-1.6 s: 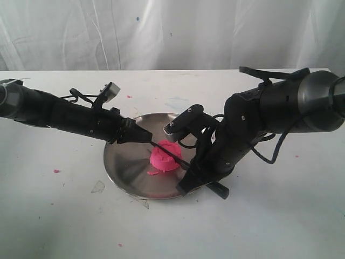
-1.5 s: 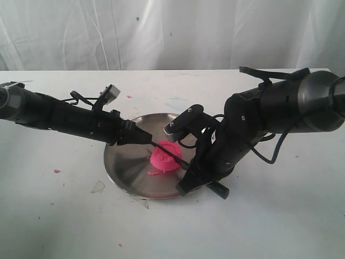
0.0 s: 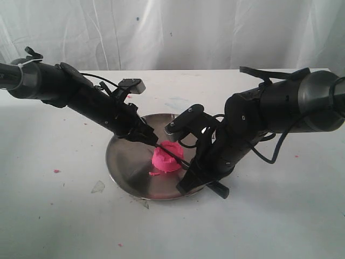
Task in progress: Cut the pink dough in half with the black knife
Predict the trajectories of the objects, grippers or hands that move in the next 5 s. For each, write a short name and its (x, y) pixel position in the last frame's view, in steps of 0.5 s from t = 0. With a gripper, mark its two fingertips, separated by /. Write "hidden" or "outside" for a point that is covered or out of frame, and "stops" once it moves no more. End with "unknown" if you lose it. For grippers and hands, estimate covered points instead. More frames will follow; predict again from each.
black knife: (190, 168) (190, 168) (190, 167) (190, 167) (190, 168) (190, 168) (190, 169) (190, 170) (190, 172) (199, 174) (210, 177)
robot's left gripper: (155, 140)/(157, 141) (153, 138)/(155, 138) (151, 133)/(152, 134) (150, 136)/(151, 136) (153, 135)/(154, 135) (155, 140)/(156, 141) (155, 141)/(157, 142) (155, 142)/(156, 142) (155, 142)/(156, 142) (152, 116)/(153, 116) (152, 117)/(153, 117)
robot's right gripper: (196, 180)/(202, 175) (196, 180)/(202, 175) (196, 180)/(202, 175) (196, 180)/(202, 174) (196, 180)/(201, 175) (195, 181)/(201, 175) (196, 183)/(202, 177) (196, 182)/(202, 176) (196, 186)/(202, 181) (204, 185)/(210, 179) (225, 200)/(231, 193)

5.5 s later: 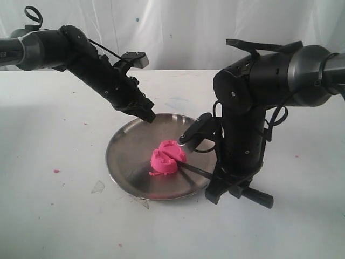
black knife: (222, 180) (222, 173) (213, 174) (205, 171) (213, 146) (212, 144) (214, 155) (209, 148) (206, 153) (202, 154) (202, 154)
pink dough piece: (163, 162) (163, 162) (159, 165) (154, 168) stops
pink dough piece: (173, 151) (176, 145) stops
robot's left gripper: (152, 117)/(153, 118) (152, 118)/(154, 118) (152, 118)/(154, 118) (152, 111)/(154, 111) (148, 71)/(149, 71) (138, 57)/(139, 57) (128, 71)/(130, 71) (131, 85)/(132, 85) (131, 83)/(132, 83) (132, 84)/(134, 84) (127, 64)/(128, 64)
robot's right gripper: (235, 195)/(240, 188) (235, 186)/(241, 179) (217, 195)/(223, 188) (212, 187)/(219, 181) (211, 160)/(220, 160) (203, 156)/(211, 160) (205, 168)/(212, 173) (200, 160)/(207, 165) (197, 166)/(204, 171) (193, 157)/(207, 165) (219, 142)/(222, 143)

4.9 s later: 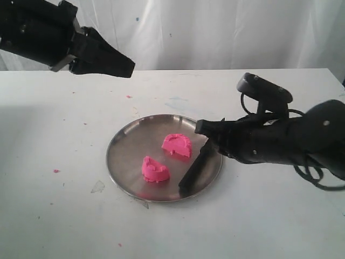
robot's left gripper: (129, 69)/(131, 70) (124, 69)/(125, 69) (122, 67)/(123, 67) (121, 67)/(123, 67) (121, 67)/(123, 67) (121, 67)/(123, 67) (121, 67)/(123, 67) (21, 131)/(23, 132) outside/(0, 233) outside outside
robot's right gripper: (212, 142)/(221, 145) (225, 107)/(225, 107) (255, 95)/(255, 95) (272, 133)/(272, 133) (344, 188)/(344, 188) (344, 195)/(344, 195) stops

